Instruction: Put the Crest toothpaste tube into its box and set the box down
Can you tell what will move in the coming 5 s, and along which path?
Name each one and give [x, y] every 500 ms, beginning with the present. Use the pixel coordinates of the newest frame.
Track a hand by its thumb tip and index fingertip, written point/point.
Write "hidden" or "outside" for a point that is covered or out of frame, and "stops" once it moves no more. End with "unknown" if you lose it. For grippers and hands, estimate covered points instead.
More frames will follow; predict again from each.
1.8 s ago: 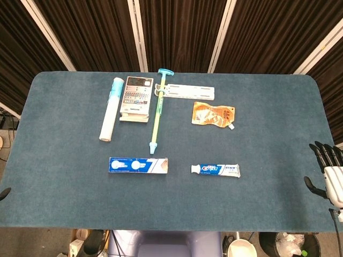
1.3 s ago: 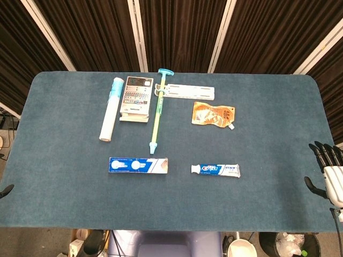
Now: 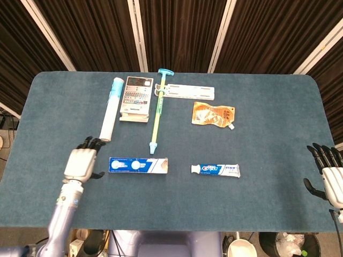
blue and white toothpaste box: [138, 165] [138, 165] [138, 165] [138, 166] [138, 166] [138, 167] [138, 167] [133, 160] [126, 153] [91, 143] [79, 141]
left robot hand: [104, 173]/[106, 143] [130, 177]/[135, 148] [136, 179]/[142, 154] [131, 180]/[136, 156] [131, 178]/[137, 155] [131, 176]/[136, 157] [132, 174]/[137, 157] [127, 168]/[130, 152] [119, 162]/[121, 145] [86, 154]/[84, 136] [74, 153]/[71, 135]
right robot hand: [305, 179]/[307, 146] [306, 179]/[309, 146] [312, 181]/[316, 149] [315, 184]/[319, 152] [314, 186]/[317, 154] [313, 186]/[316, 155] [318, 189]/[322, 158] [307, 188]/[308, 157] [291, 186]/[290, 155] [249, 180]/[244, 152] [230, 179]/[224, 154]

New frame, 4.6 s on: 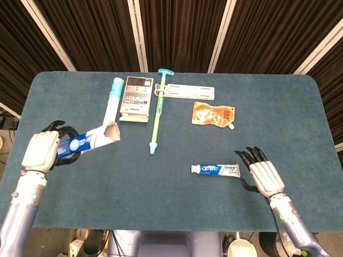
blue and white toothpaste box: [85, 142] [78, 141] [77, 142] [79, 143] [81, 143] [81, 142] [86, 145] [91, 150] [91, 153] [92, 153] [107, 153]
Crest toothpaste tube: [216, 170] [216, 170] [216, 170] [216, 171] [217, 172] [218, 170] [222, 166] [230, 154] [235, 137] [224, 131] [193, 149]
left robot hand: [79, 153]/[77, 134] [73, 153]/[69, 135] [71, 153]/[68, 136] [73, 154]/[70, 137] [75, 155]/[72, 137] [76, 155]/[72, 137] [79, 157]/[76, 139] [85, 161]/[82, 143] [85, 165]/[82, 147] [86, 164]/[84, 147] [100, 164]/[99, 147]
right robot hand: [241, 179]/[235, 151] [228, 180]/[221, 155] [223, 180]/[216, 157] [226, 179]/[220, 159] [228, 179]/[223, 161] [227, 180]/[225, 165] [230, 172]/[229, 162] [235, 158]/[234, 149] [238, 141]/[237, 131] [226, 137]/[224, 126] [196, 157]/[190, 144]

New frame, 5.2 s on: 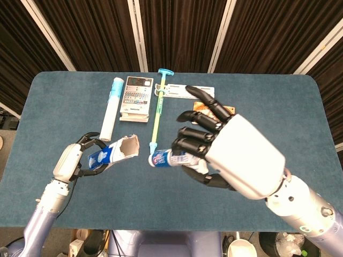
blue and white toothpaste box: [113, 154] [117, 157] [121, 160] [120, 161] [118, 160] [119, 158] [120, 157] [122, 160] stops
Crest toothpaste tube: [179, 159] [163, 155] [146, 158] [143, 155] [151, 147] [152, 152] [154, 153] [148, 158] [141, 162] [139, 162] [140, 159]
left robot hand: [106, 165]/[105, 147] [110, 169]/[109, 151] [113, 171]/[113, 152] [113, 172]/[113, 153] [110, 171]/[110, 152] [111, 170]/[110, 151] [112, 169]/[111, 150] [116, 170]/[116, 150] stops
right robot hand: [183, 167]/[175, 153] [167, 161]/[159, 148] [148, 163]/[140, 151] [146, 159]/[139, 147] [155, 152]/[149, 139] [157, 157]/[151, 144] [158, 159]/[152, 146] [150, 164]/[145, 152] [143, 169]/[137, 157] [139, 170]/[132, 157] [141, 166]/[129, 151]

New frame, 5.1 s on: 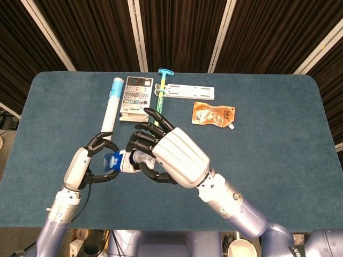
blue and white toothpaste box: [123, 161] [121, 158] [91, 147] [64, 150] [66, 159] [80, 158] [98, 156] [121, 162] [133, 162] [139, 157] [148, 160]
Crest toothpaste tube: [140, 158] [137, 156] [111, 139] [70, 136] [65, 157] [80, 157] [95, 155] hidden hidden hidden hidden
left robot hand: [118, 171]/[118, 151] [116, 169]/[114, 150] [86, 161]/[81, 140] [61, 165]/[53, 138] [63, 175]/[57, 141] [74, 172]/[70, 145] [90, 168]/[88, 149] [113, 171]/[112, 155] [126, 169]/[126, 156] [135, 164]/[135, 151] [143, 167]/[143, 155]
right robot hand: [141, 165]/[128, 150] [146, 171]/[121, 130] [223, 117]/[232, 64] [287, 120]/[321, 70] [305, 135]/[339, 89] [307, 142]/[332, 98] [294, 137]/[318, 94] [301, 142]/[328, 100] [304, 143]/[330, 103] [303, 143]/[326, 105] [301, 143]/[322, 105]

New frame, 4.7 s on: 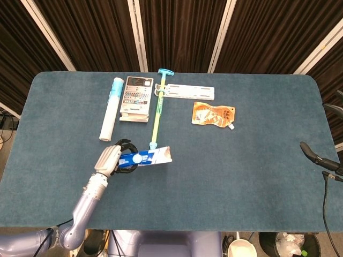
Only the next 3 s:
blue and white toothpaste box: [141, 158] [152, 162] [153, 160] [151, 164] stops
left robot hand: [137, 165]/[137, 153] [147, 168]/[147, 156] [148, 166]/[148, 154] [142, 175]/[148, 146] [112, 169]/[114, 139] [68, 170]/[65, 137] [35, 173]/[28, 139]
right robot hand: [302, 143]/[324, 105] [301, 142]/[322, 105] [301, 142]/[321, 105] [288, 119]/[308, 81] [281, 127]/[296, 90] [269, 141]/[275, 109] [277, 149]/[280, 120]

